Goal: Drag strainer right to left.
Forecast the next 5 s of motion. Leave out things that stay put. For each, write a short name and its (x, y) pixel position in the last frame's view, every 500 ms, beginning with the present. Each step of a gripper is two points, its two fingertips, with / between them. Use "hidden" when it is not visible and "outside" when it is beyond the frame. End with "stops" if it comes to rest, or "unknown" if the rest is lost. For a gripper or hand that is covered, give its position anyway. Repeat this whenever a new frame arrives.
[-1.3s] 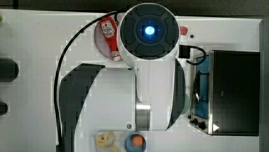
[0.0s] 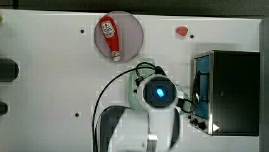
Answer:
green oval strainer: (146, 89) (146, 89) (146, 89) (142, 89) (134, 89) (116, 92) (99, 94) (88, 91) (77, 87) (70, 87) (63, 88)
gripper: (153, 107)/(142, 87) (145, 104)/(140, 86) (137, 95)/(135, 79) (132, 101)/(130, 84) (121, 98)/(119, 81) (105, 102)/(104, 85) (84, 102)/(84, 85) (74, 96)/(75, 79) (65, 94)/(66, 77) (55, 94)/(56, 78) (51, 97)/(53, 81)

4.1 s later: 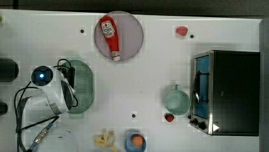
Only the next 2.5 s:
green oval strainer: (75, 87) (69, 87) (62, 88) (58, 88) stops
gripper: (64, 94)/(65, 77) (53, 94)/(54, 77) (51, 97)/(52, 80) (51, 92)/(49, 74) (73, 79)/(64, 58) (171, 72)/(157, 44)

